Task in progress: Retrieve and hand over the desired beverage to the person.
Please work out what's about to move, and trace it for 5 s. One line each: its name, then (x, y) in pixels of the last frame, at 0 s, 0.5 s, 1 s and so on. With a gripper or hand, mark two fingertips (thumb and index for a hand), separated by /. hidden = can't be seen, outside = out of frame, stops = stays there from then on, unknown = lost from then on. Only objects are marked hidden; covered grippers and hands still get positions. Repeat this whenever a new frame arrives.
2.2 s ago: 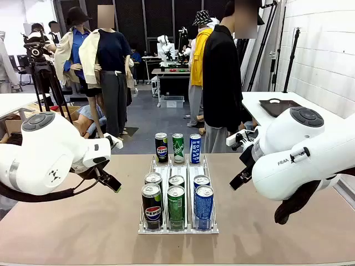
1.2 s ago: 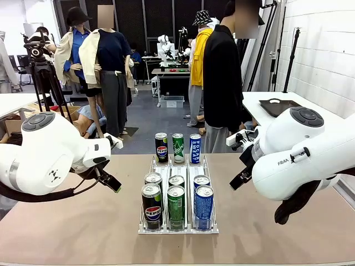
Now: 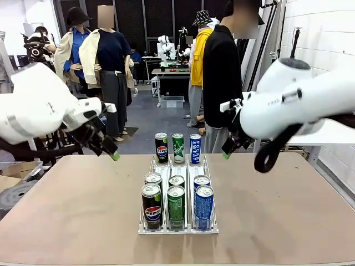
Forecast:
black serving tray: hidden hidden (283, 109) (267, 104) (250, 100) (227, 100) (207, 109) (188, 119) (179, 124) (179, 126) (180, 128)
hand on the left: outside outside (289, 105)/(285, 112) (263, 101)/(259, 109) (237, 97)/(232, 106) (205, 96)/(199, 106) (180, 105)/(172, 112) (160, 114)/(150, 121) (153, 119)/(144, 126) (153, 120)/(144, 127) (158, 125)/(146, 134)
hand on the right: outside outside outside outside outside (250, 84)/(253, 92) (233, 97)/(238, 105) (217, 110)/(223, 118) (211, 115)/(216, 123) (211, 118)/(216, 125) (212, 123)/(216, 129)
robot's left gripper: (117, 160)/(101, 154) (108, 129)/(99, 135) (80, 111)/(76, 124) (55, 106)/(52, 121) (45, 122)/(43, 135) stops
robot's right gripper: (244, 149)/(226, 157) (238, 132)/(222, 126) (271, 121)/(264, 104) (303, 119)/(304, 98) (321, 130)/(326, 109) stops

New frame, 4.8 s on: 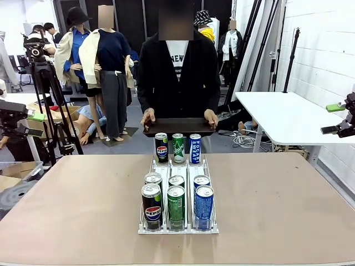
black serving tray: (179, 127) (182, 130) (183, 131) (183, 131) stops
black Pepsi can: (161, 148) (161, 148) (161, 148) (160, 133) (160, 108) (159, 94) (158, 94) (158, 97) (161, 125) (163, 147) (163, 148)
hand on the left: (154, 121)/(145, 128) (163, 131)/(148, 142) (167, 137)/(153, 150) (168, 127)/(153, 136) (168, 103)/(153, 109) (166, 90)/(152, 96) (166, 89)/(151, 95) (166, 92)/(151, 98) (168, 118)/(154, 126) (168, 138)/(153, 148) (161, 134)/(143, 143)
hand on the right: (211, 121)/(216, 127) (213, 125)/(217, 132) (214, 127)/(218, 132) (215, 127)/(219, 133) (215, 128)/(219, 133) stops

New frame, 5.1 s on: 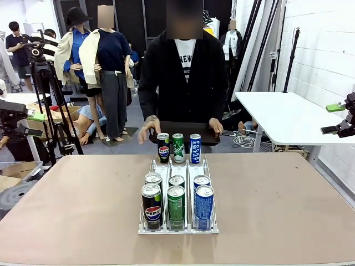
black serving tray: (185, 133) (181, 132) (178, 131) (177, 130) (179, 130) stops
hand on the left: (160, 133)/(141, 142) (149, 129)/(139, 138) (146, 124)/(141, 133) (144, 124)/(142, 132) (142, 127)/(146, 132) (142, 127)/(146, 132) (143, 127)/(147, 132) (143, 127)/(148, 132) (144, 127)/(148, 132) (144, 127)/(148, 132) outside
hand on the right: (216, 131)/(221, 135) (213, 129)/(218, 133) (210, 127)/(214, 132) stops
robot's left gripper: (44, 120)/(42, 134) (44, 120)/(42, 134) (44, 120)/(42, 134) (44, 120)/(42, 134) (35, 119)/(39, 135) (41, 108)/(38, 126) (82, 98)/(69, 113) (113, 104)/(94, 113) (130, 121)/(107, 125) (150, 136)/(126, 137) (157, 146)/(132, 146)

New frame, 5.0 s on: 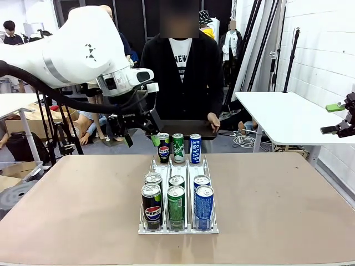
robot's left gripper: (157, 146)/(132, 146) (161, 167)/(136, 166) (161, 179)/(136, 176) (160, 185)/(135, 181) (162, 189)/(137, 184) (162, 192)/(137, 187) (163, 196)/(138, 191) (163, 198)/(138, 193) (161, 200)/(142, 196) stops

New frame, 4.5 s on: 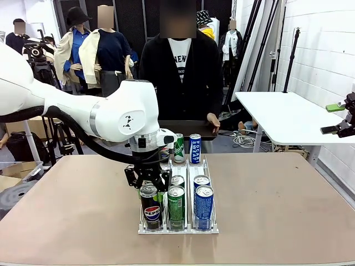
black serving tray: (181, 130) (181, 130) (181, 131) (181, 131) (181, 131) (182, 131) (182, 131) (182, 130) (182, 130) (182, 126) (181, 120)
black Pepsi can: (151, 207) (150, 204) (150, 201) (146, 200) (118, 184) (70, 147) (61, 131) (49, 122) (50, 125) stops
black Pepsi can: (154, 194) hidden hidden hidden (152, 207) stops
hand on the left: outside outside outside outside (144, 127)/(148, 133) (145, 127)/(146, 133) (145, 127)/(147, 133) (145, 127)/(147, 132) (146, 126)/(147, 132) (145, 122)/(146, 128) (140, 114)/(141, 121)
hand on the right: (217, 126)/(215, 132) (217, 126)/(215, 132) (217, 126)/(215, 132) (217, 126)/(215, 132) (218, 126)/(216, 133) (218, 127)/(217, 133) (218, 127)/(217, 133) (219, 127)/(217, 133) (219, 127)/(218, 133) (219, 122)/(218, 128) (222, 114)/(223, 121)
robot's left gripper: (160, 200)/(143, 197) (160, 200)/(143, 197) (159, 196)/(142, 194) (160, 193)/(139, 192) (128, 173)/(104, 174) (82, 136)/(58, 140) (70, 120)/(47, 123) (58, 112)/(35, 114) (59, 114)/(36, 117) stops

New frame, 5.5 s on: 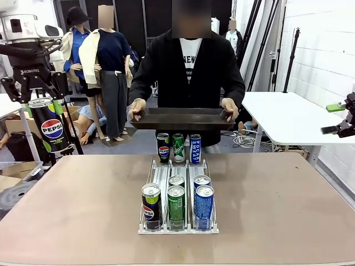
black serving tray: (182, 119) (181, 133) (179, 144) (177, 145) stops
black Pepsi can: (50, 125) (50, 125) (52, 123) (70, 110) (94, 97) (114, 97) (129, 105) (145, 112) (146, 120) stops
hand on the left: (133, 112)/(133, 120) (126, 126)/(124, 134) (121, 138)/(116, 145) (119, 137)/(114, 144) (117, 138)/(112, 145) stops
hand on the right: (231, 111)/(234, 119) (234, 123)/(238, 131) (236, 132)/(241, 139) stops
robot's left gripper: (59, 114)/(36, 117) (59, 114)/(36, 117) (60, 114)/(38, 117) (80, 98)/(58, 101) (103, 86)/(83, 87) (127, 88)/(109, 88) (145, 98)/(129, 97) (153, 106)/(137, 105) (155, 115)/(140, 113) (155, 118)/(139, 116) (156, 114)/(137, 112)

